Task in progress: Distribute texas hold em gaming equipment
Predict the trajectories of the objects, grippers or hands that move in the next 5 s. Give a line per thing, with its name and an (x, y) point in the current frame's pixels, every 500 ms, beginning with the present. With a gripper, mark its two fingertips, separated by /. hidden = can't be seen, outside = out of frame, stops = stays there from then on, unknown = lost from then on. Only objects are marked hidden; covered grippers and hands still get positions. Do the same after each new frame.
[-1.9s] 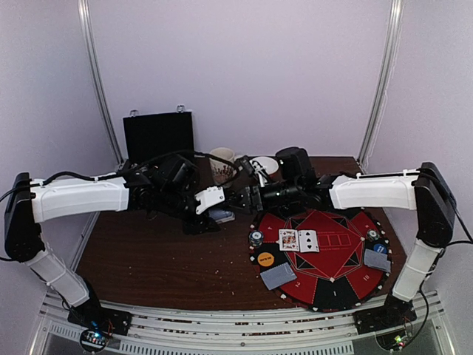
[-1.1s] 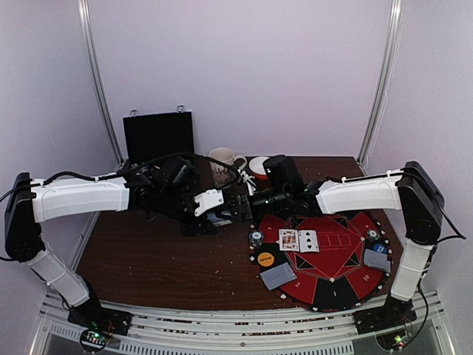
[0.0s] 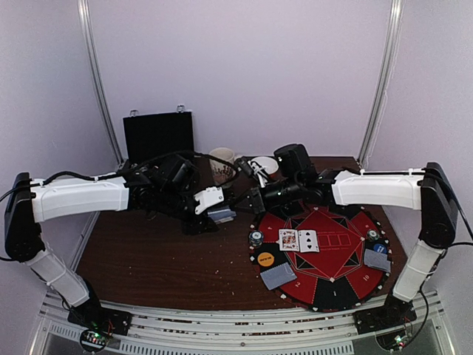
spade face card: (222, 210) (238, 200) (309, 182) hidden hidden hidden hidden (327, 240) stops
right gripper: (230, 208)/(229, 206) (247, 198)/(246, 195) (312, 181)/(310, 179) (324, 240)/(324, 237) (326, 250)/(326, 246) (325, 248)/(323, 242) (322, 238)/(314, 229) (304, 213)/(290, 201) (257, 198)/(247, 187) (226, 213)/(224, 204) (222, 213)/(220, 205)

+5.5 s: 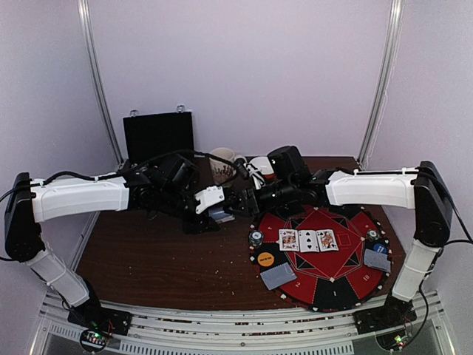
blue-backed playing card: (219, 211) (219, 213) (219, 216) (221, 216) (222, 215) (223, 214) (224, 212) (286, 182) (332, 214) (344, 235) (343, 237)
right gripper: (224, 210)/(223, 207) (223, 210)/(222, 203) (223, 209)/(221, 197) (225, 210)/(223, 200) (227, 212)/(226, 205) (230, 213)/(229, 209) (235, 210)/(234, 208) (294, 190)/(293, 187) (332, 220)/(332, 218) (344, 240)/(343, 238) (344, 242)/(344, 240)

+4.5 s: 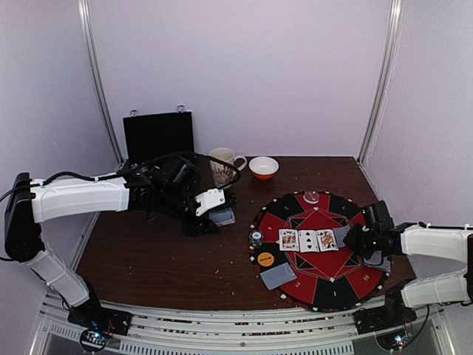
blue-backed playing card: (220, 214) (220, 214) (220, 214) (220, 214) (220, 214) (220, 213) (220, 212) (220, 211) (223, 211) (225, 210) (230, 209)
right gripper: (344, 241)/(343, 239) (344, 242)/(344, 240) (346, 245)/(346, 239) (331, 237)/(332, 230) (282, 225)/(282, 217) (233, 213)/(233, 205) (220, 214)/(219, 203) (222, 213)/(220, 205) (228, 212)/(227, 208) (232, 211)/(231, 208) (236, 209)/(236, 206)

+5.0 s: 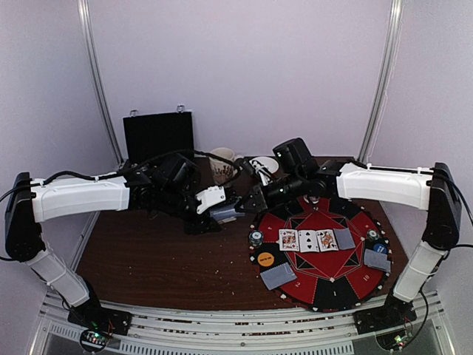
deck of blue-backed cards: (221, 214) (221, 213) (222, 214) (222, 214) (222, 214) (222, 214) (222, 214) (222, 215) (223, 221) (223, 235) (222, 237)
blue-backed playing card: (229, 209) (247, 201) (342, 199) (357, 223) (359, 231) (359, 231) stops
left gripper: (222, 227)/(217, 207) (222, 226)/(217, 206) (222, 227)/(218, 207) (222, 227)/(218, 207) (222, 227)/(218, 207) (222, 227)/(218, 207) (222, 227)/(218, 207) (223, 228)/(218, 208) (223, 234)/(219, 214) (223, 246)/(218, 229) (224, 246)/(216, 223)
right gripper: (236, 209)/(235, 206) (255, 201)/(254, 198) (346, 206)/(345, 203) (358, 225)/(357, 222) (359, 232)/(359, 229) (360, 234)/(360, 229) (363, 234)/(363, 228) (366, 232)/(365, 224) (367, 194)/(367, 185) (363, 190)/(363, 181) (360, 184)/(360, 173)

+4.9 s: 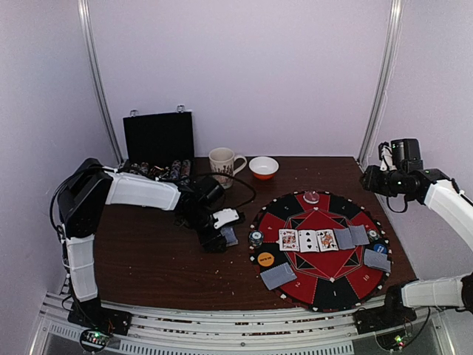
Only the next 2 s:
left gripper: (225, 250)/(216, 227) (224, 236)/(215, 214) (152, 183)/(148, 173) (126, 204)/(124, 196) (129, 220)/(126, 211)
right gripper: (361, 186)/(361, 176) (357, 179)/(356, 166) (356, 175)/(352, 157) (354, 203)/(351, 183) (349, 215)/(347, 196)

